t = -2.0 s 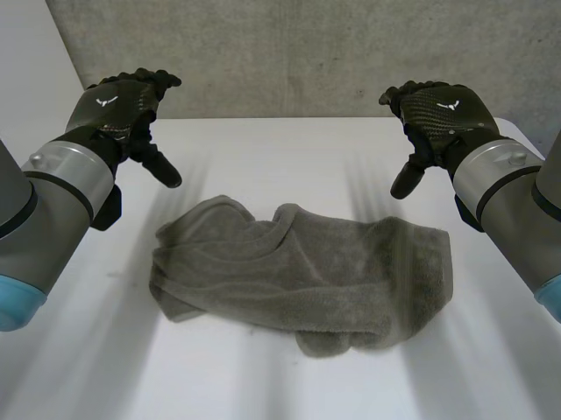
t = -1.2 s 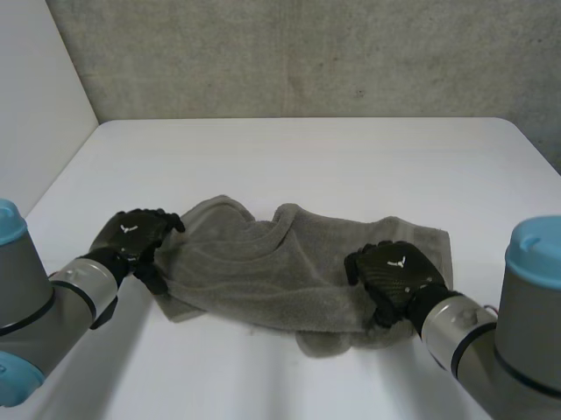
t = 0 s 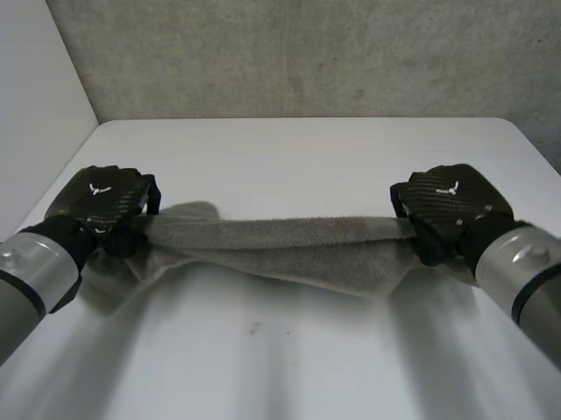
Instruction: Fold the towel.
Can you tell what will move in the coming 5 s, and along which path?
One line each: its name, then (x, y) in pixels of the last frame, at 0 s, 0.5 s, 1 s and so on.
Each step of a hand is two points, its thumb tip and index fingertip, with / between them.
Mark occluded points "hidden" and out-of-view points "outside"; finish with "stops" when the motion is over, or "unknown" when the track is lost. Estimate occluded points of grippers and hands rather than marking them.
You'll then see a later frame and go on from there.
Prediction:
gray towel: (267, 252) (245, 57) (261, 204) (266, 269) (267, 267) (267, 267) (267, 267) (267, 267) (267, 266) (267, 264) (267, 261)
left robot hand: (140, 245)/(153, 213) outside (165, 249)/(175, 222) (173, 249)/(189, 202) (180, 261)/(202, 180) (189, 291)/(208, 211) (184, 291)/(201, 216) (182, 289)/(199, 217) (183, 285)/(205, 210) (209, 287)/(231, 207) (273, 299)/(288, 211)
right robot hand: (421, 249)/(400, 216) outside (408, 224)/(391, 199) (401, 241)/(386, 195) (399, 257)/(381, 179) (393, 280)/(369, 212) (379, 268)/(360, 216) (371, 256)/(356, 215) (374, 244)/(361, 207) (376, 232)/(365, 199) (379, 220)/(367, 194)

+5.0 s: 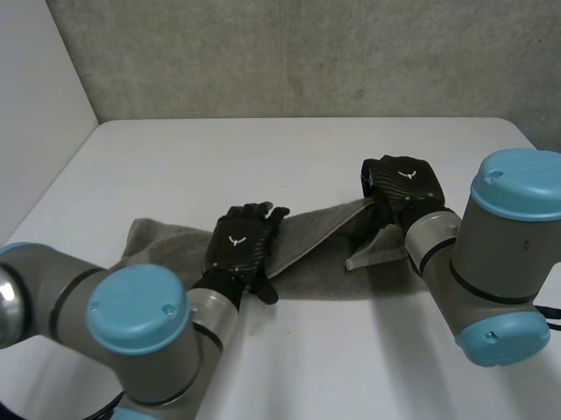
gray towel: (267, 261) (267, 260) (268, 258) (271, 256) (277, 250) (279, 203) (264, 105) (274, 162) (267, 213) (267, 216) (276, 231)
left robot hand: (273, 299)/(288, 211) (273, 280)/(281, 207) (314, 265)/(314, 213) (242, 244)/(240, 220) (198, 241)/(209, 210) (168, 186)/(188, 146) (154, 92)/(164, 64) (174, 201)/(188, 176) (176, 263)/(189, 236) (158, 271)/(164, 242) (138, 264)/(150, 238)
right robot hand: (379, 220)/(367, 194) (374, 216)/(363, 192) (375, 210)/(362, 184) (380, 208)/(366, 183) (394, 203)/(378, 174) (413, 160)/(394, 128) (404, 75)/(392, 49) (391, 181)/(376, 157) (406, 264)/(395, 238) (421, 250)/(411, 227) (451, 240)/(435, 217)

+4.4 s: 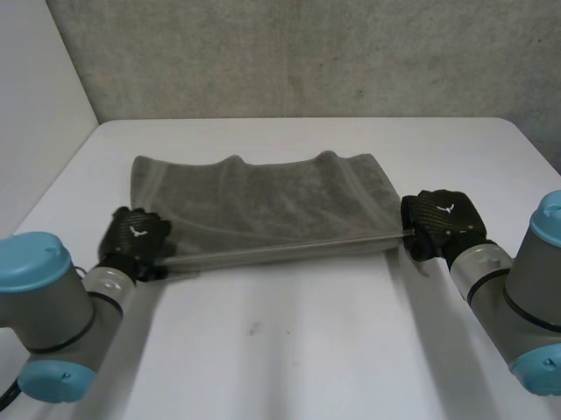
gray towel: (265, 213) (274, 228) (284, 243) (294, 258) (283, 141) (283, 134) (294, 230) (295, 236) (299, 250) (302, 257) (302, 241)
left robot hand: (162, 272)/(167, 242) (142, 265)/(153, 239) (121, 259)/(139, 235) (101, 252)/(125, 231) (113, 155)/(134, 126) (131, 170)/(153, 138) (140, 284)/(164, 255) (121, 292)/(141, 268) (104, 299)/(122, 278) (99, 291)/(115, 272) (136, 235)/(152, 209)
right robot hand: (415, 252)/(407, 229) (445, 242)/(430, 219) (474, 233)/(454, 209) (503, 223)/(478, 199) (483, 122)/(467, 97) (472, 142)/(459, 115) (473, 262)/(459, 234) (489, 266)/(474, 241) (523, 285)/(504, 263) (532, 281)/(512, 260) (457, 201)/(440, 175)

